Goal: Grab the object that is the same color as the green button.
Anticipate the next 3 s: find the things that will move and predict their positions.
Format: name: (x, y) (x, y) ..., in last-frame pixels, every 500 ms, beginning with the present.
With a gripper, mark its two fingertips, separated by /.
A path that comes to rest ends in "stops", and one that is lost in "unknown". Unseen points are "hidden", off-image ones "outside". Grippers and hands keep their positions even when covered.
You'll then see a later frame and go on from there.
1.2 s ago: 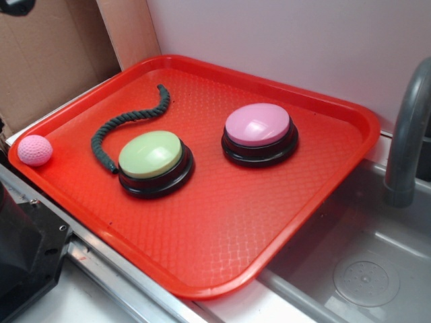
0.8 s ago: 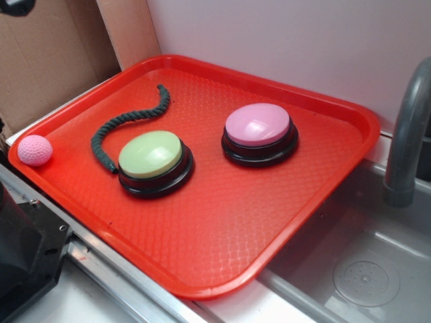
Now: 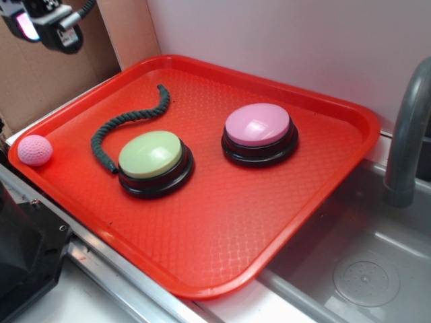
dark green rope: (125, 118) (125, 118) (125, 118) (124, 119) (121, 121) (112, 123) (102, 100)
robot's right gripper: (42, 42)/(73, 50) (60, 93)/(92, 102) (73, 122)/(105, 132) (77, 131)/(108, 142) (86, 139)/(108, 147) (94, 139)/(105, 143) (78, 112)/(88, 114)

